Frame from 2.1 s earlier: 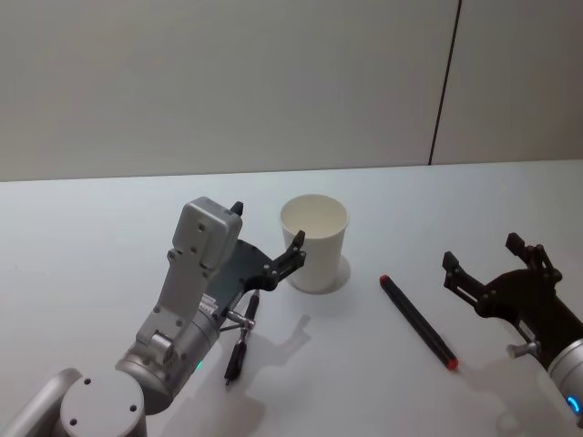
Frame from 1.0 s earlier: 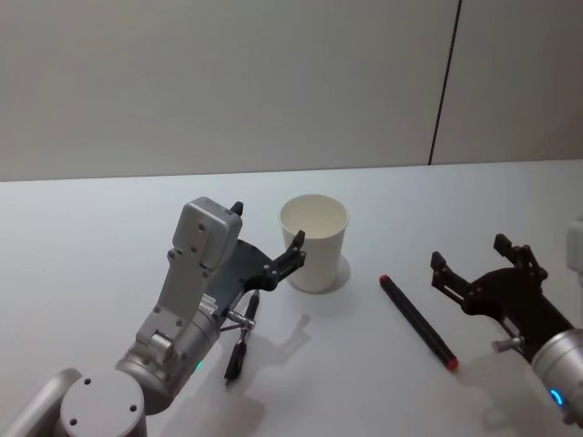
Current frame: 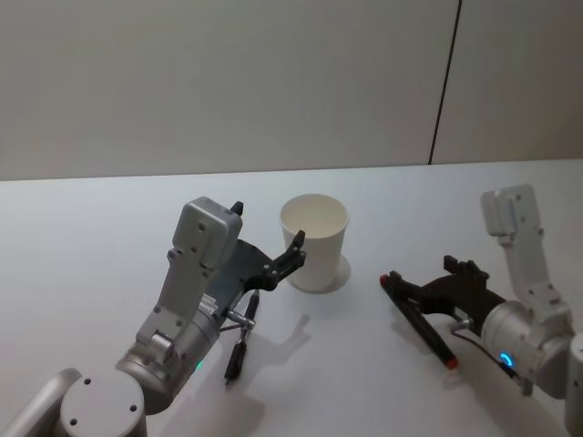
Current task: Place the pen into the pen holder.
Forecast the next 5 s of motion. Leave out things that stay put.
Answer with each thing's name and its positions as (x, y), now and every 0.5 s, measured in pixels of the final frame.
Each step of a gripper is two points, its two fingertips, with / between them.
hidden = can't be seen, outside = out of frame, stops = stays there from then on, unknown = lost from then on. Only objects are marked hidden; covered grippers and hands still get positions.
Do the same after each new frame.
black marker with red ends: (418, 322) (418, 322) (418, 322) (417, 323) (414, 325) (411, 326) (407, 305) (403, 277) (392, 248) (357, 216) (322, 183)
robot's right gripper: (393, 281)/(444, 264) (372, 287)/(424, 271) (361, 295)/(413, 279) (358, 300)/(409, 284) (372, 298)/(401, 289) (388, 298)/(398, 295) (392, 290)/(402, 287) (389, 256)/(399, 253) (374, 221)/(385, 217) (340, 192)/(350, 186) (297, 164)/(307, 155)

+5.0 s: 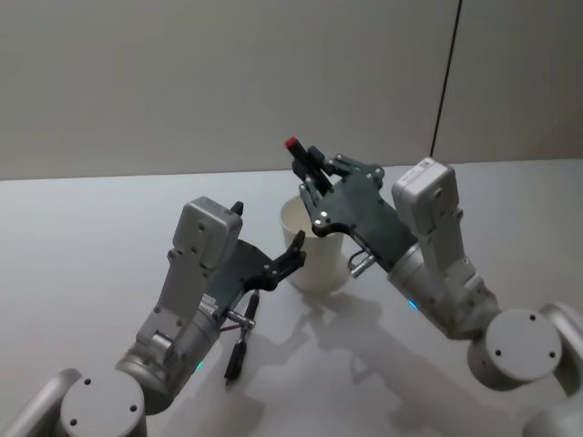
black marker with red ends: (322, 183) (317, 161) (312, 139) (310, 139) (301, 148) (298, 217) (308, 226) stops
robot's right gripper: (297, 164)/(307, 155) (277, 139)/(287, 129) (285, 121)/(294, 111) (284, 119)/(294, 110) (275, 125)/(285, 117) (259, 130)/(276, 117) (241, 139)/(280, 106) (238, 139)/(289, 99) (256, 138)/(311, 100) (299, 138)/(361, 107) (364, 157)/(431, 138)

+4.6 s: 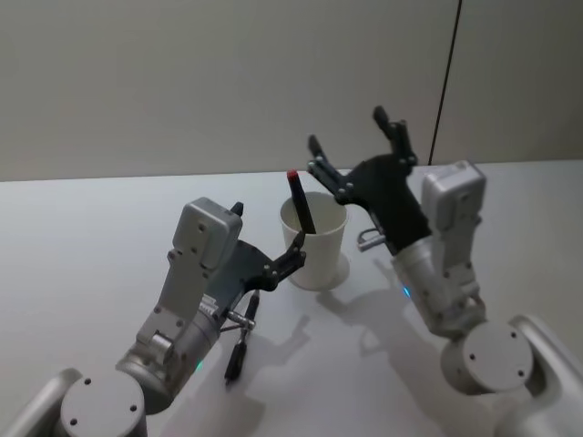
robot's left gripper: (239, 210)/(297, 239) (239, 210)/(297, 239) (239, 210)/(297, 239) (239, 210)/(297, 239) (237, 212)/(295, 241) (224, 227)/(281, 254) (200, 251)/(258, 274) (188, 277)/(246, 297) (193, 308)/(251, 324) (208, 331)/(266, 349) (212, 340)/(264, 359)
robot's right gripper: (311, 140)/(374, 112) (377, 163)/(444, 146) (421, 193)/(490, 181) (434, 204)/(504, 193) (438, 208)/(508, 197) stops

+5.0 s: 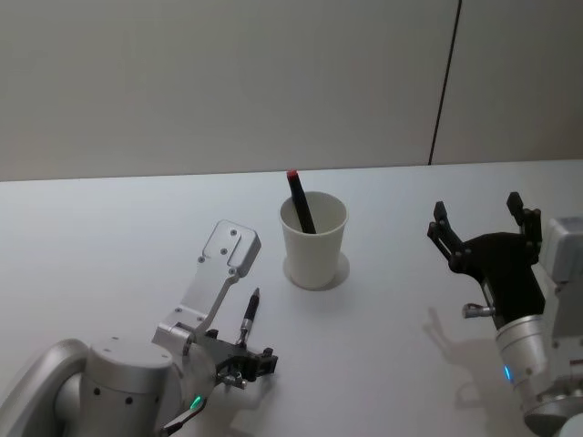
black ballpoint pen: (242, 337) (242, 337) (241, 338) (240, 333) (237, 306) (233, 255) (240, 206) (262, 168) (301, 169) (324, 182) (334, 189)
robot's left gripper: (212, 340)/(264, 359) (219, 343)/(246, 354) (225, 352)/(236, 357) (225, 355)/(235, 360) (222, 323)/(232, 327) (215, 272)/(226, 277) (219, 227)/(230, 232) (243, 197)/(255, 203) (276, 192)/(287, 201) (299, 203)/(310, 213) (307, 208)/(317, 219)
robot's right gripper: (439, 209)/(509, 199) (439, 209)/(509, 199) (439, 209)/(509, 199) (439, 209)/(509, 199) (439, 209)/(509, 199) (439, 209)/(509, 199) (439, 209)/(509, 199) (439, 209)/(509, 199) (415, 207)/(483, 193) (373, 205)/(438, 184) (333, 205)/(395, 177)

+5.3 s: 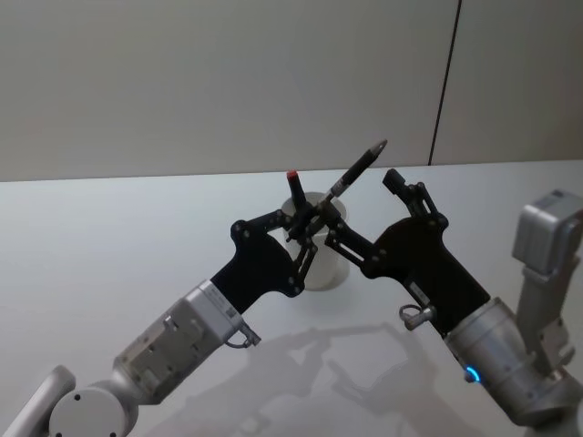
robot's left gripper: (308, 209)/(318, 219) (308, 208)/(317, 218) (306, 206)/(315, 216) (305, 206)/(315, 215) (305, 205)/(315, 215) (305, 205)/(315, 215) (305, 205)/(315, 215) (305, 205)/(315, 215) (305, 205)/(315, 215) (305, 205)/(315, 215) (297, 193)/(327, 224)
robot's right gripper: (325, 209)/(386, 177) (339, 205)/(399, 173) (349, 197)/(408, 169) (355, 193)/(410, 173) (351, 182)/(399, 171) (335, 173)/(380, 165) (323, 169)/(352, 163) (325, 168)/(334, 166) (326, 166)/(333, 165) (329, 163)/(336, 161) (328, 160)/(335, 159)

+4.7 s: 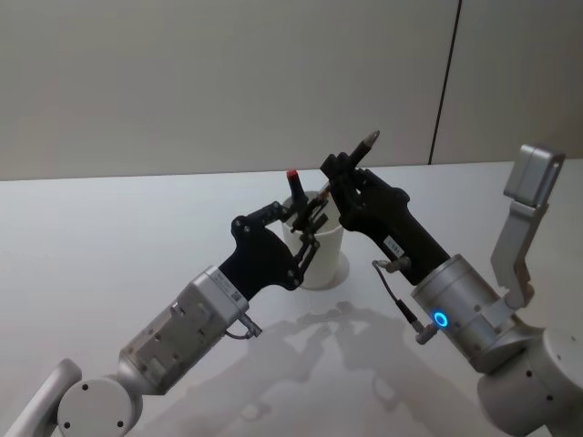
black ballpoint pen: (334, 182) (335, 179) (336, 176) (346, 171) (349, 173) (325, 222) (312, 242) stops
robot's left gripper: (303, 201)/(319, 217) (292, 188)/(332, 229) (286, 183)/(337, 235) stops
robot's right gripper: (328, 162)/(336, 161) (327, 159)/(334, 158) (329, 157)/(337, 155) (338, 154)/(347, 151) (340, 151)/(350, 147) (323, 153)/(341, 145) (298, 159)/(343, 139) (296, 158)/(357, 132) (330, 147)/(397, 122) (392, 149)/(466, 132) (445, 173)/(523, 162)

